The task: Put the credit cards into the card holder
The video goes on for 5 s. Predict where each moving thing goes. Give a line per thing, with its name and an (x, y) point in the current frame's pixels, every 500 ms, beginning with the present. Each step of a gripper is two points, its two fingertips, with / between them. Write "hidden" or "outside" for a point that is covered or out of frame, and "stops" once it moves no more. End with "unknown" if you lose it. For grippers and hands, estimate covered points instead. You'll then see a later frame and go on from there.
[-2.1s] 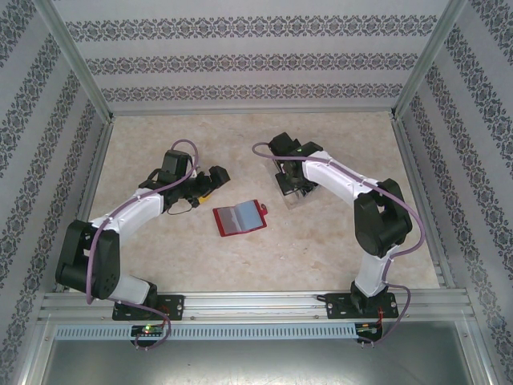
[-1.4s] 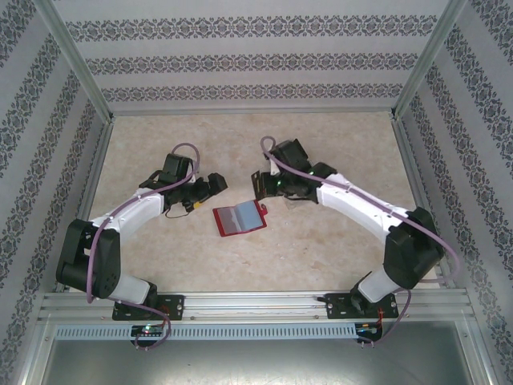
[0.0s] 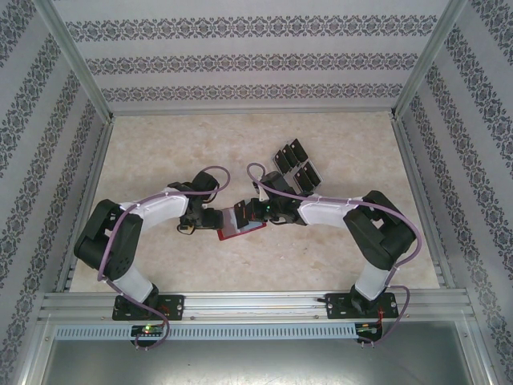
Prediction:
robot's left gripper: (193, 226)/(216, 226) (193, 225)/(215, 225) (193, 225)/(215, 225) (193, 225)/(215, 225) (193, 225)/(215, 226) (191, 224)/(214, 224) (190, 209)/(213, 210) (190, 218)/(213, 221) stops

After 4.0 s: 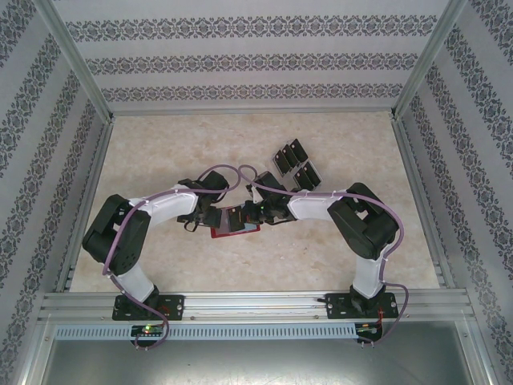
robot's right gripper: (242, 220)/(242, 220) (241, 220)/(242, 220) (239, 220)/(239, 220) (237, 221)/(237, 221) (235, 223)/(240, 224) (237, 224)/(244, 225) (233, 224)/(240, 224) (232, 222)/(240, 221) stops

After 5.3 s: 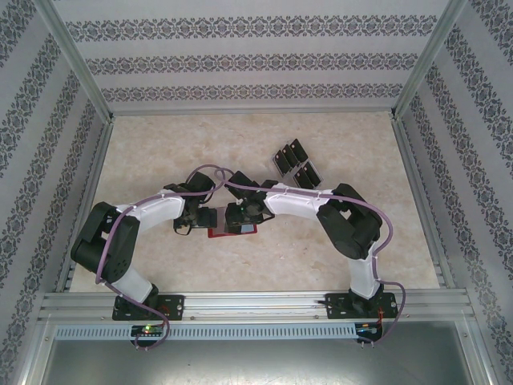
black credit card: (234, 221) (229, 220) (230, 220) (230, 220) (229, 220) (228, 220) (225, 221) stops
robot's left gripper: (186, 224)/(210, 224) (187, 224)/(210, 224) (184, 221)/(208, 219) (180, 215)/(204, 211) (182, 217)/(205, 213) (182, 219)/(206, 214) (182, 219)/(206, 214) (181, 218)/(206, 213) (176, 215)/(202, 209) (175, 219)/(201, 213) (175, 221)/(201, 215)
robot's right gripper: (231, 221)/(241, 220) (226, 218)/(236, 217) (229, 216)/(239, 215) (232, 217)/(244, 217) (229, 216)/(240, 216) (227, 216)/(238, 215) (220, 217)/(231, 216) (222, 220)/(233, 219) (225, 220)/(236, 219) (222, 218)/(233, 217) (217, 218)/(228, 217)

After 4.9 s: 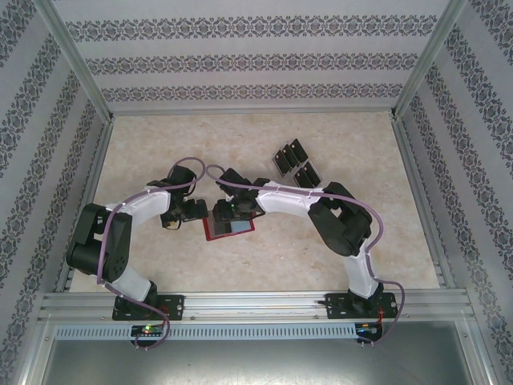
red card holder: (228, 221) (227, 221) (227, 221) (225, 221) (223, 221) (230, 219) (239, 217) stops
black credit card: (223, 222) (222, 222) (221, 222) (219, 222) (217, 222) (224, 219) (233, 217) (234, 217) (234, 218) (232, 218) (229, 219)
robot's left gripper: (175, 221)/(201, 215) (175, 221)/(201, 215) (175, 221)/(201, 215) (175, 221)/(201, 215) (175, 221)/(201, 216) (173, 217)/(199, 211) (174, 211)/(201, 205) (190, 201)/(218, 198) (209, 206)/(236, 207) (213, 213)/(240, 214) (207, 215)/(234, 217)
robot's right gripper: (218, 218)/(229, 217) (214, 219)/(225, 218) (219, 220)/(230, 219) (219, 221)/(230, 220) (214, 220)/(225, 219) (218, 220)/(229, 219) (233, 217)/(244, 217) (241, 211)/(250, 211) (257, 219)/(257, 219) stops

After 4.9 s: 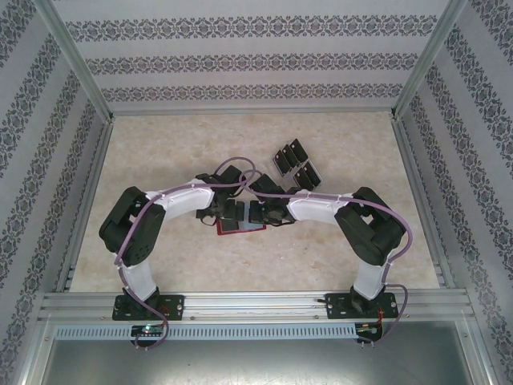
robot's left gripper: (208, 214)/(235, 216) (207, 214)/(235, 215) (192, 206)/(219, 201) (192, 220)/(218, 215) (193, 221)/(219, 216) (192, 221)/(219, 216) (191, 220)/(217, 213) (192, 220)/(217, 210) (201, 213)/(224, 202) stops
robot's right gripper: (255, 217)/(256, 217) (255, 217)/(256, 217) (247, 209)/(256, 210) (245, 212)/(256, 213) (246, 215)/(258, 216) (240, 217)/(252, 217) (234, 218)/(246, 219) (227, 217)/(238, 217) (225, 219)/(236, 219) (222, 218)/(234, 218) (221, 215)/(233, 215)

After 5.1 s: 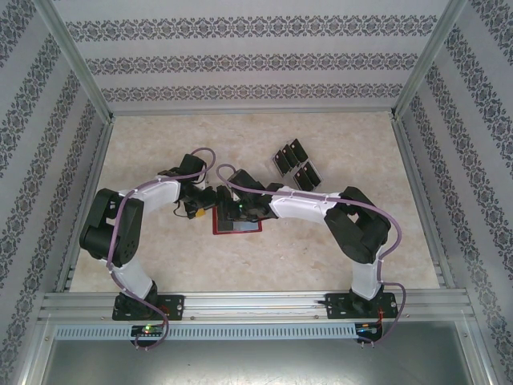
robot's left gripper: (205, 213)/(228, 203) (204, 213)/(228, 204) (204, 213)/(228, 205) (204, 213)/(228, 205) (204, 213)/(228, 205) (204, 212)/(227, 203) (183, 202)/(204, 188) (177, 197)/(197, 181) (173, 193)/(192, 176) (168, 194)/(186, 176) (172, 196)/(192, 180)
robot's right gripper: (221, 215)/(233, 215) (224, 216)/(235, 216) (240, 209)/(252, 210) (241, 217)/(253, 218) (231, 219)/(242, 220) (228, 219)/(239, 219) (222, 218)/(234, 218) (213, 218)/(225, 218) (191, 213)/(203, 212) (225, 210)/(238, 210) (237, 219)/(250, 220)

